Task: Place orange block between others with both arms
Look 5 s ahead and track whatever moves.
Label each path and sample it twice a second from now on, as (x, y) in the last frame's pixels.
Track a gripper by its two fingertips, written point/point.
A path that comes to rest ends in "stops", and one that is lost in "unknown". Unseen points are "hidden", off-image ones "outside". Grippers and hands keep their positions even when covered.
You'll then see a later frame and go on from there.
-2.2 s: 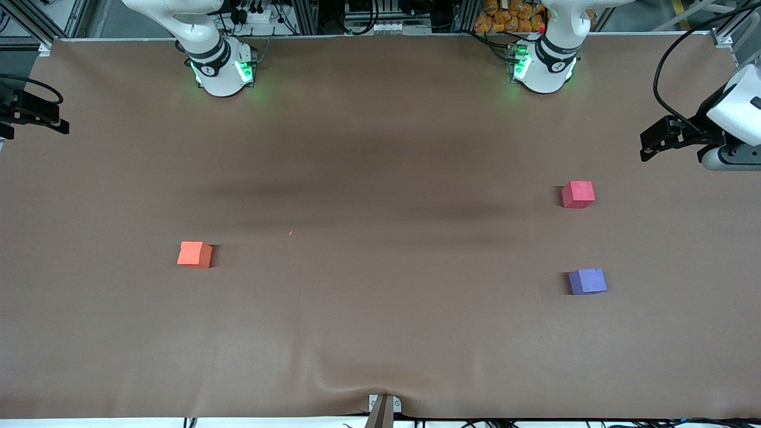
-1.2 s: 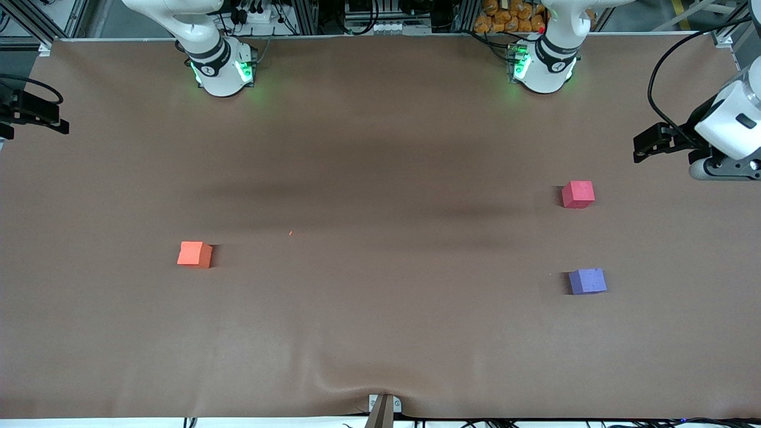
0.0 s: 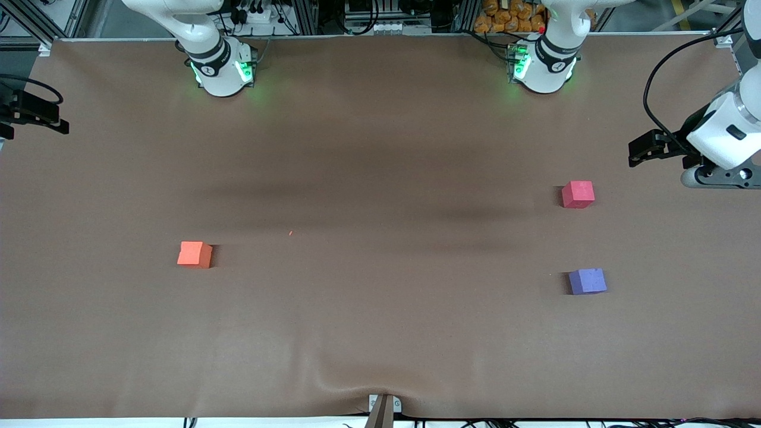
robot's right gripper: (14, 134)/(66, 129) (14, 134)/(66, 129) (14, 134)/(66, 129) (14, 134)/(66, 129) (15, 134)/(66, 129) (52, 149)/(100, 142) (94, 170)/(136, 162) (138, 205)/(173, 199) (161, 230)/(193, 225) (175, 246)/(205, 242) (182, 252)/(203, 249)

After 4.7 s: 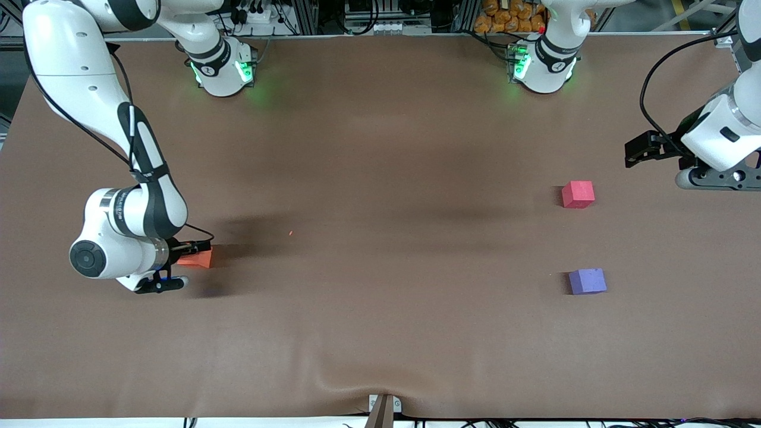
orange block: (195, 254) (196, 265) (227, 271) (309, 243) (365, 220) (385, 212) (395, 213) (404, 215) (405, 213) (405, 213) hidden
robot's left gripper: (629, 164)/(678, 165) (629, 164)/(678, 165) (629, 164)/(678, 165) (629, 164)/(678, 165) (629, 164)/(678, 165) (629, 164)/(678, 165) (628, 164)/(677, 165) (628, 163)/(677, 165) (593, 169)/(639, 170) (457, 198)/(495, 190) (399, 209)/(428, 194)
robot's right gripper: (176, 250)/(206, 246) (184, 254)/(201, 252) (208, 269)/(225, 265) (311, 234)/(327, 230) (358, 213)/(373, 208) (374, 207)/(389, 201) (384, 207)/(399, 202) (389, 209)/(410, 203) (377, 219)/(406, 211) (278, 205)/(313, 197) (140, 172)/(180, 168)

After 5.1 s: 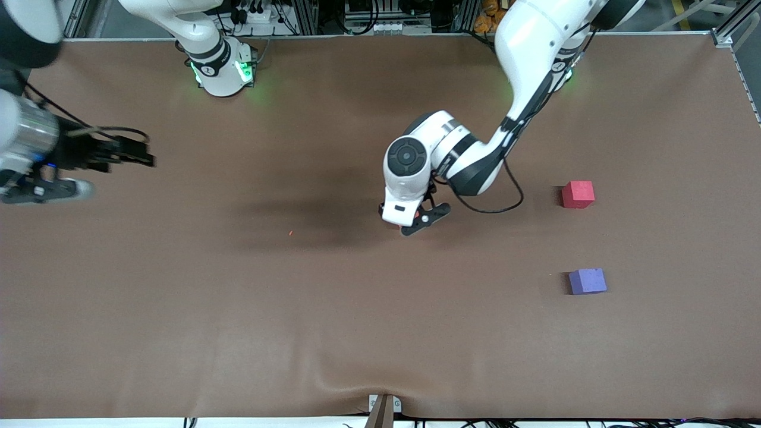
orange block: hidden (405, 213) (405, 213) hidden (553, 239) (579, 238) (589, 235) (580, 231) stops
robot's left gripper: (394, 213)/(422, 197) (391, 221)/(418, 205) (395, 218)/(420, 203) (408, 226)/(423, 216) (501, 239)/(520, 233) (583, 237)/(602, 236) (581, 234)/(599, 234) (572, 229)/(590, 229) (569, 230)/(587, 232) (577, 235)/(595, 235) (574, 237)/(592, 237)
robot's right gripper: (113, 168)/(154, 162) (48, 142)/(93, 136) (32, 140)/(80, 132) (32, 144)/(80, 136) (37, 144)/(85, 136) (38, 142)/(85, 134) (38, 141)/(85, 134) (33, 141)/(81, 134) (29, 138)/(78, 132) (24, 137)/(75, 130) (17, 136)/(69, 129)

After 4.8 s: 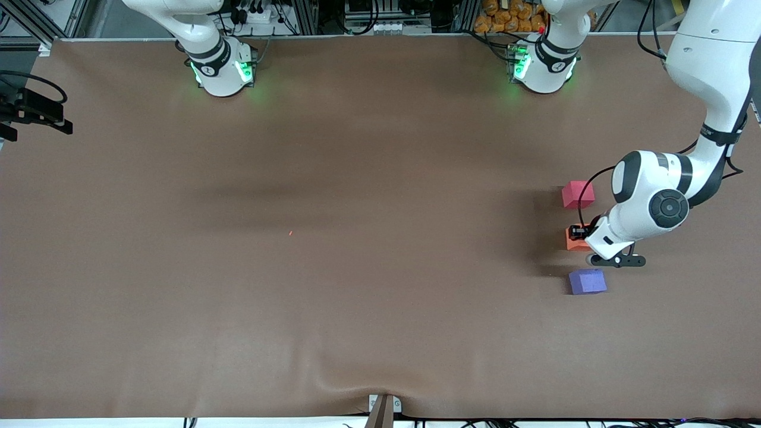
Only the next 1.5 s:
robot's left gripper: (574, 237)/(592, 237) (571, 237)/(597, 237) (583, 244)/(617, 242) (634, 224)/(681, 219)

